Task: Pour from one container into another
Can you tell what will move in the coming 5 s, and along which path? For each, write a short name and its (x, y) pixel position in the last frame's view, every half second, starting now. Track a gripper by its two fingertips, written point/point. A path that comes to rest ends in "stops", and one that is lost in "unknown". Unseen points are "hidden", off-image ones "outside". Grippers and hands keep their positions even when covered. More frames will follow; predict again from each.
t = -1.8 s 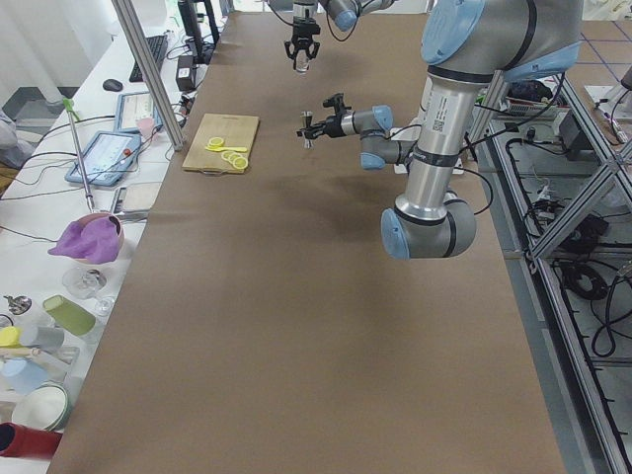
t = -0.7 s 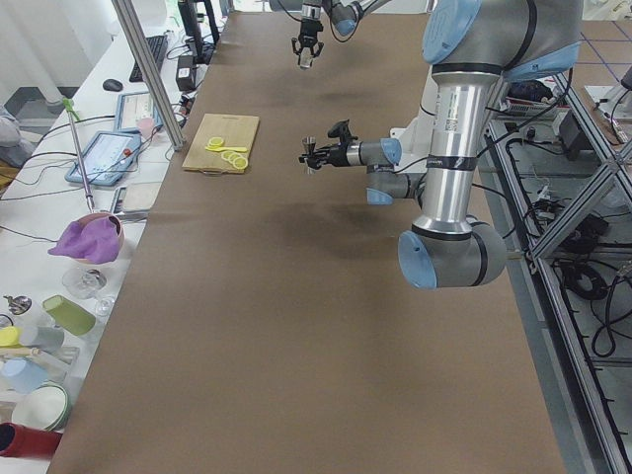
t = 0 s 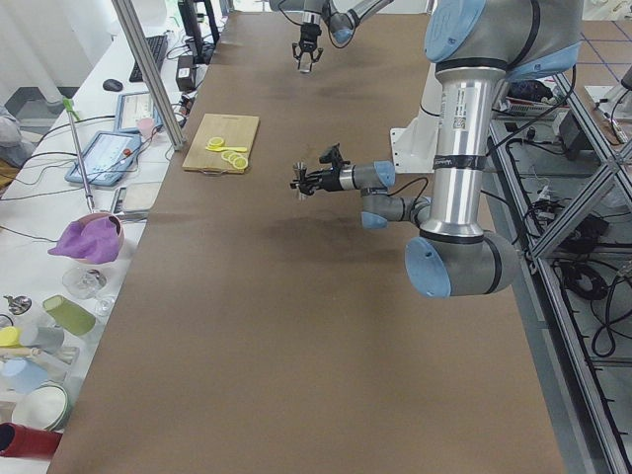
steel jigger: (300, 181) (285, 197) (270, 213) (261, 218) (259, 215) (258, 214) (264, 214) (268, 215) (272, 216) (277, 217) (280, 217)
robot's left gripper: (287, 192)/(289, 189) (272, 218)/(274, 214) (256, 227)/(258, 223) (253, 227)/(255, 223) (249, 217)/(250, 213) (249, 221)/(250, 217) (254, 220)/(255, 216) (259, 222)/(260, 218) (262, 223)/(262, 219) (269, 222)/(269, 218) (271, 222)/(271, 218)

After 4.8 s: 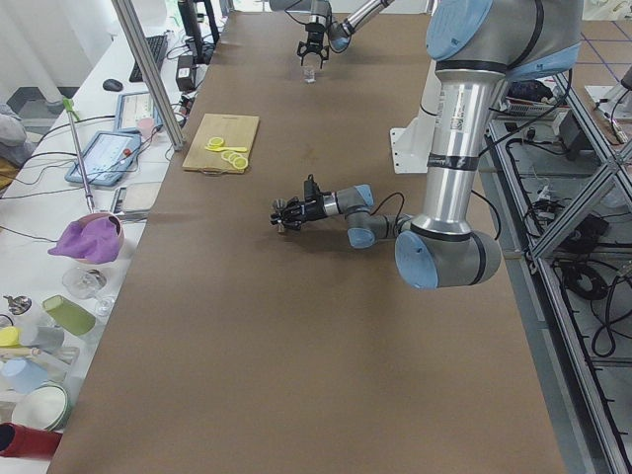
robot's left gripper: (271, 222)/(271, 218) (271, 221)/(271, 217) (272, 224)/(273, 213) (279, 224)/(280, 205) (297, 221)/(299, 201) (318, 230)/(321, 212) (328, 247)/(332, 226) (324, 261)/(333, 239) (319, 284)/(326, 258) (322, 300)/(323, 270) (325, 310)/(322, 280)
robot's right gripper: (320, 74)/(303, 71) (317, 61)/(300, 58) (304, 48)/(287, 44) (280, 29)/(267, 26) (258, 19)/(254, 16) (259, 20)/(261, 14) (276, 23)/(279, 16) (292, 19)/(296, 11) (310, 10)/(315, 2) (317, 6)/outside (317, 6)/outside

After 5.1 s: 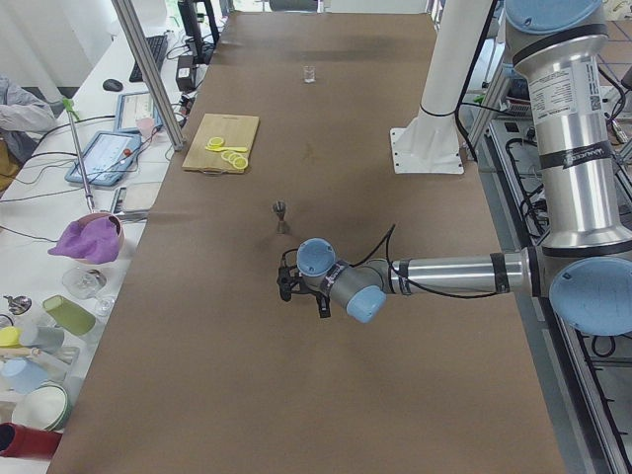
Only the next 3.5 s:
robot's left gripper: (325, 311)/(322, 281) (335, 334)/(336, 302) (321, 352)/(333, 321) (322, 348)/(332, 315) (326, 352)/(331, 317) (319, 356)/(324, 320) stops

